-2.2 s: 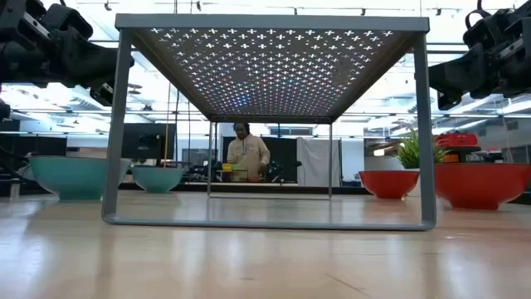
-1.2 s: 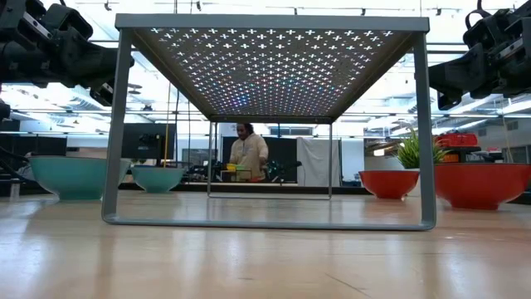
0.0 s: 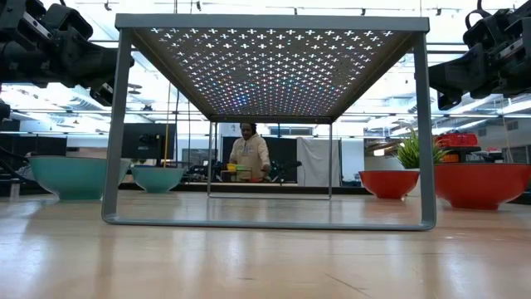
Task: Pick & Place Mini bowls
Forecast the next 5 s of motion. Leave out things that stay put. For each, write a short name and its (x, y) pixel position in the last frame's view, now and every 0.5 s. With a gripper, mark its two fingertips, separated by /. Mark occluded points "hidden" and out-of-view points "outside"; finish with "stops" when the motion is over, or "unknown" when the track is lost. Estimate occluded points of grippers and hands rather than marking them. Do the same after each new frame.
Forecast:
robot's right gripper: (421, 67)/(419, 69) (421, 67)/(419, 68) (421, 67)/(419, 68) (421, 67)/(419, 68) (421, 67)/(419, 68) (423, 36)/(421, 39) outside outside outside outside outside

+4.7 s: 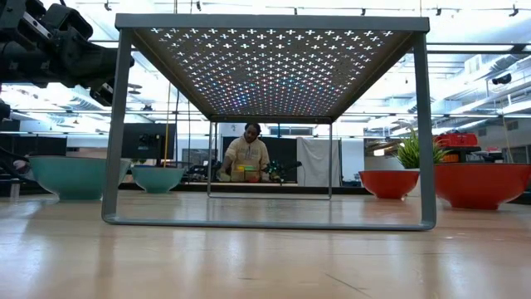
robot's right gripper: outside outside outside outside outside outside outside (376, 9)/(376, 9) (381, 52)/(381, 52) (394, 107)/(394, 107) (396, 130)/(395, 130)

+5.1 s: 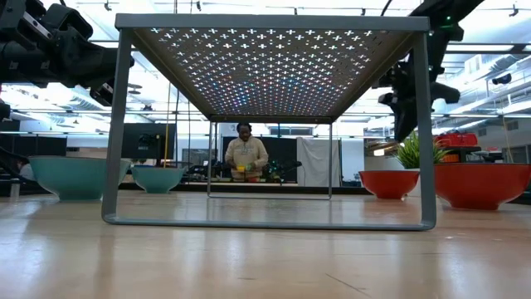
red mini bowl: (389, 184) (389, 184) (389, 184) (389, 183) (386, 183) (387, 174) (391, 160) (370, 112) (349, 72) (319, 41) (294, 5)
robot's right gripper: (397, 134)/(396, 134) (396, 151)/(387, 149) (388, 164)/(382, 161) (386, 173)/(383, 170) (385, 171)/(385, 170) (388, 167)/(387, 167) (392, 145)/(392, 145) (369, 96)/(369, 96) (353, 54)/(353, 54) (339, 31)/(339, 31) (310, 0)/(310, 0)

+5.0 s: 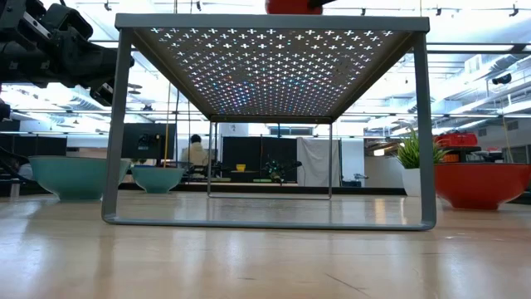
red mini bowl: (294, 5) (275, 32) (277, 58) (271, 65) (270, 66) (273, 82) stops
robot's right gripper: (310, 0)/(310, 0) (305, 27)/(305, 27) (309, 47)/(309, 47) (299, 49)/(299, 49) (296, 53)/(296, 53) (301, 72)/(301, 72) (298, 72)/(296, 72) (302, 69)/(292, 68) (309, 32)/(299, 32) (344, 23)/(334, 28) (409, 72)/(394, 75)

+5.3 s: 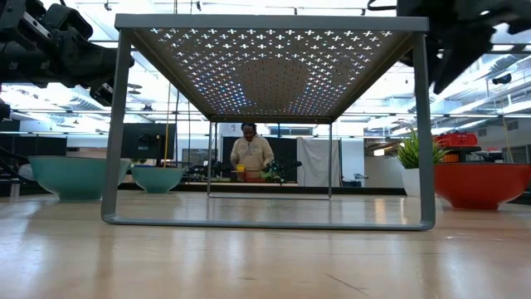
red mini bowl: (479, 185) (479, 185) (479, 185) (479, 185) (479, 185) (479, 185) (479, 185) (479, 185) (475, 183) (468, 177) (455, 151)
robot's right gripper: (441, 86)/(423, 90) (486, 99)/(459, 102) (521, 91)/(487, 98) outside/(502, 102) (528, 120)/(498, 122) outside/(509, 155) outside/(504, 168) outside/(510, 174) (516, 173)/(514, 173) (510, 166)/(508, 166) (487, 129)/(487, 129)

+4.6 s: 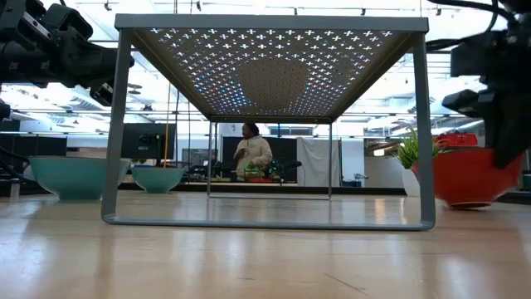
red mini bowl: (467, 176) (451, 145) (434, 97) (410, 62) (379, 27) (341, 5) (306, 2) (290, 3) (275, 21) (276, 37) (275, 58)
robot's right gripper: (508, 159)/(507, 159) (483, 123)/(483, 123) (458, 76)/(458, 76) (436, 43)/(436, 43) (394, 19)/(394, 19) outside outside outside (305, 12)/(305, 12) (308, 26)/(308, 26) (304, 45)/(304, 45)

